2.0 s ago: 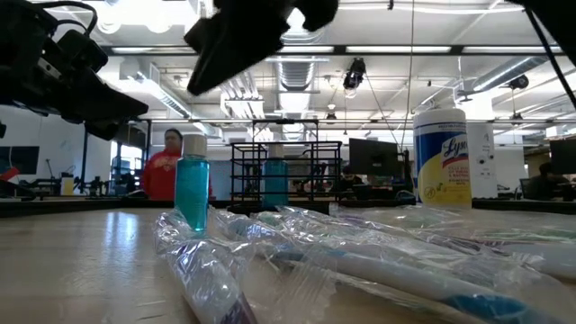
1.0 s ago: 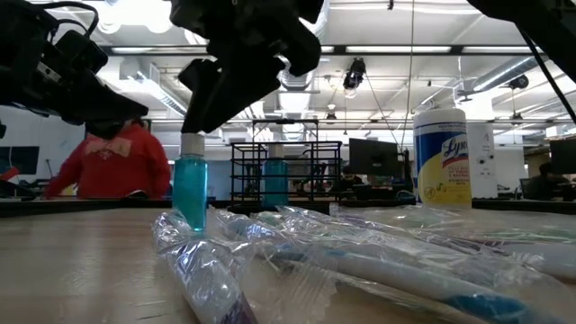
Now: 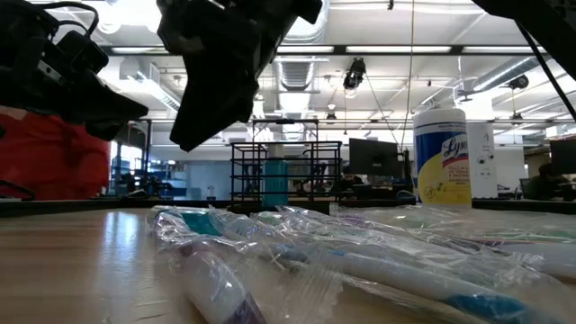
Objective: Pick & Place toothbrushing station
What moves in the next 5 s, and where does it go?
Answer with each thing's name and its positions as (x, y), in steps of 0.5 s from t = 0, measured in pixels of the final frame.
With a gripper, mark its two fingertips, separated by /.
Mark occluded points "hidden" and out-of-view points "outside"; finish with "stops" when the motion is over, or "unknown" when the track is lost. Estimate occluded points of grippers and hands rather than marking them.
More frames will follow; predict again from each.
blue mouthwash bottle: (187, 223) (199, 223) (211, 222) (220, 221) hidden hidden hidden hidden hidden hidden hidden
robot's left gripper: (142, 118)/(141, 117) (142, 118)/(141, 117) (142, 118)/(141, 118) (142, 118)/(141, 118) (142, 118)/(141, 118) (144, 67)/(142, 64) (142, 34)/(114, 9) (193, 25)/outside outside outside outside
robot's right gripper: (175, 138)/(184, 146) (158, 179)/(174, 186) (157, 213)/(174, 216) (166, 222)/(172, 223) (120, 115)/(126, 120) outside outside outside outside outside outside

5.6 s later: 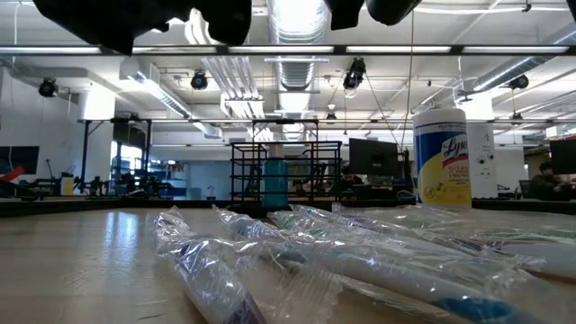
blue mouthwash bottle: hidden hidden hidden hidden (209, 2) (189, 6) (191, 33) (193, 60) (195, 73) (196, 82) (197, 92)
robot's left gripper: outside outside outside outside outside (181, 20)/(176, 15) (182, 55)/(178, 51) (181, 79)/(178, 76) (180, 88)/(178, 86) (184, 91)/(181, 90) (182, 99)/(180, 98)
robot's right gripper: outside outside outside outside outside outside outside/(260, 3) (255, 15)/(263, 34) (254, 21)/(264, 39) (229, 40)/(241, 50) (208, 53)/(219, 67)

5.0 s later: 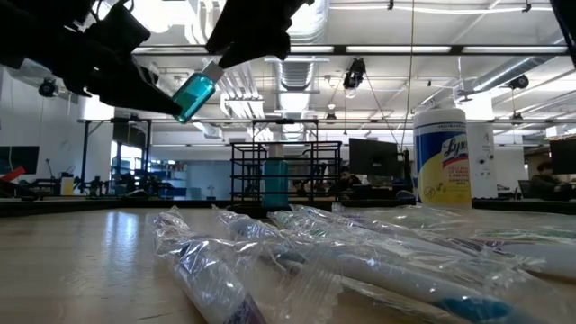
blue mouthwash bottle: (197, 92) (195, 94) (193, 94) (193, 92) (193, 91) (193, 92) (193, 93) (192, 93) (191, 93) (189, 91) (207, 70)
robot's right gripper: (208, 53)/(219, 67) (201, 66)/(215, 73) (207, 57)/(220, 60) (201, 58)/(213, 62) (201, 59)/(213, 62) (204, 68)/(215, 70) (199, 74)/(207, 77) (200, 76)/(204, 78) (197, 73)/(200, 75) (195, 72)/(199, 74) (198, 60)/(201, 64)

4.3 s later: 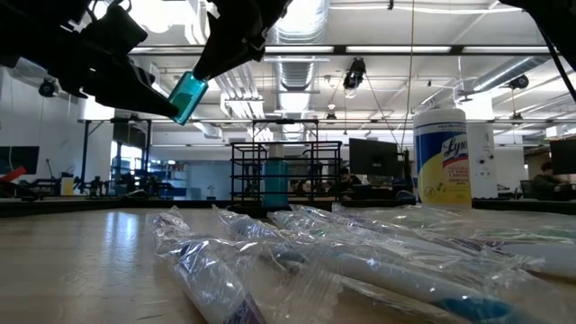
blue mouthwash bottle: (191, 93) (187, 89) (236, 40) (302, 40) (311, 64) (307, 86) (304, 104) (301, 122) (299, 132) (297, 143) (292, 161)
blue mouthwash bottle: (275, 177) (275, 177) (275, 177) (275, 177) (275, 177) (275, 177) (275, 177) (274, 177) (274, 177) (269, 177) (260, 180)
robot's left gripper: (178, 102)/(176, 101) (180, 101)/(174, 99) (164, 103)/(156, 98) (151, 90)/(150, 89) (125, 67)/(124, 67) (125, 71)/(122, 69) (125, 71)/(122, 70) (125, 72)/(122, 70) (124, 74)/(122, 73) (124, 77)/(122, 75) (124, 80)/(122, 78)
robot's right gripper: (196, 73)/(200, 75) (192, 67)/(195, 70) (250, 20)/(251, 27) (310, 23)/(309, 30) (316, 45)/(316, 51) (310, 69)/(310, 74) (306, 85)/(307, 90) (304, 95)/(305, 99) (301, 119)/(302, 122) (303, 121)/(303, 124) (293, 137)/(293, 139)

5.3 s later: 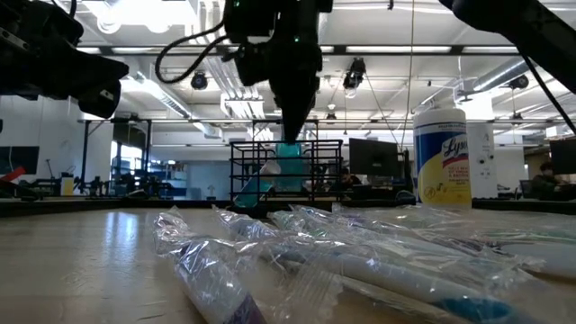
blue mouthwash bottle: (290, 161) (290, 166) (290, 171) (291, 176) (292, 177) (292, 177) (292, 177) (295, 177) (299, 177) stops
blue mouthwash bottle: (257, 185) (258, 185) (258, 185) (258, 185) (259, 185) (259, 185) (259, 185) (263, 191) (268, 197) stops
robot's left gripper: (124, 80)/(121, 79) (123, 80)/(120, 78) (123, 80)/(120, 78) (123, 80)/(120, 78) (123, 80)/(121, 78) (123, 80)/(120, 78) (123, 80)/(120, 78) (124, 77)/(121, 76) (124, 78)/(122, 76) (124, 68)/(122, 67) (124, 65)/(122, 63)
robot's right gripper: (288, 141)/(289, 143) (290, 153)/(291, 155) (288, 165)/(290, 167) (287, 157)/(289, 160) (288, 156)/(289, 159) (287, 151)/(289, 157) (286, 145)/(288, 152) (284, 127)/(285, 135) (286, 97)/(286, 102) (253, 15)/(253, 15) outside

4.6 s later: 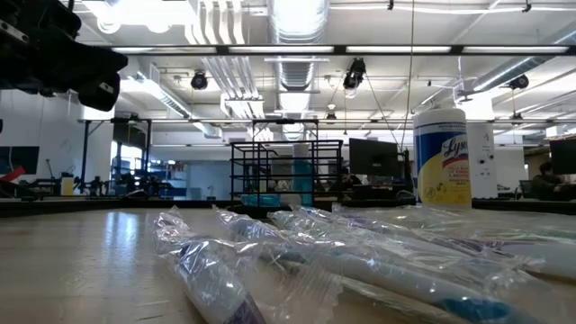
robot's left gripper: (124, 68)/(122, 66) (124, 63)/(122, 62) (124, 63)/(122, 61) (124, 63)/(122, 62) (124, 64)/(122, 63) (124, 65)/(121, 63) (123, 65)/(121, 64) (124, 65)/(122, 64) (124, 64)/(122, 63) (125, 63)/(120, 59) (131, 67)/(117, 55)
robot's right gripper: outside outside outside outside outside outside outside outside outside outside/(388, 3) outside

